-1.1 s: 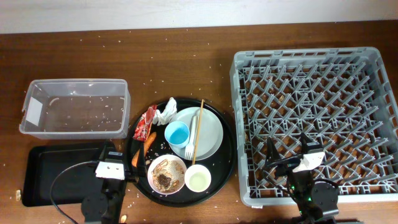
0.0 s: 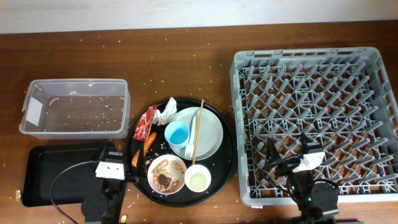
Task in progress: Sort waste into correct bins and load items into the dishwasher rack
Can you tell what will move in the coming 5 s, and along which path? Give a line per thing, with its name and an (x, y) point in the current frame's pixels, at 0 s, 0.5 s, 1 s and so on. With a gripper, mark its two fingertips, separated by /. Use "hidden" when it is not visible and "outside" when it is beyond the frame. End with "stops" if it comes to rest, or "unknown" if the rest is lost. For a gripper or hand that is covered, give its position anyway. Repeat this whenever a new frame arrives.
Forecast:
blue cup: (177, 134) (177, 134) (177, 134) (177, 134) (229, 140) (285, 146) (333, 151) hidden hidden hidden hidden
white cup: (198, 178) (198, 178) (198, 178) (198, 178) (198, 178) (198, 178) (198, 174) (200, 148) (202, 122) (203, 105) (216, 108)
left gripper: (103, 142)/(142, 144) (108, 141)/(146, 144) (138, 137)/(162, 137) (168, 133)/(177, 130) (179, 127)/(182, 122) (188, 121)/(187, 114) (195, 115)/(191, 106) (192, 113)/(190, 103) (190, 111)/(189, 100) stops
right gripper: (269, 138)/(303, 133) (266, 139)/(298, 133) (261, 138)/(278, 131) (257, 137)/(259, 128) (284, 136)/(287, 127) (314, 135)/(318, 126) (333, 133)/(339, 123) (286, 129)/(296, 115) (240, 125)/(252, 107) (210, 123)/(225, 101) (221, 126)/(235, 102)

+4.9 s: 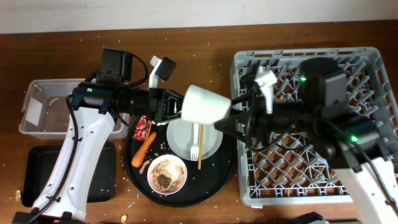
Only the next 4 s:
white cup: (205, 105) (287, 128) (369, 150) hidden hidden (369, 150) stops
left gripper: (192, 112)/(192, 101) (175, 107)/(175, 90) (158, 103)/(158, 79) (150, 103)/(150, 75) (129, 95)/(145, 77) (104, 86)/(141, 80) (98, 136)/(137, 138) (103, 142)/(141, 144) (103, 142)/(141, 144)
right gripper: (215, 125)/(230, 101) (261, 133)/(263, 105) (306, 141)/(296, 110) (270, 123)/(297, 101) (262, 127)/(296, 111) (262, 137)/(295, 126) (262, 141)/(295, 131) stops

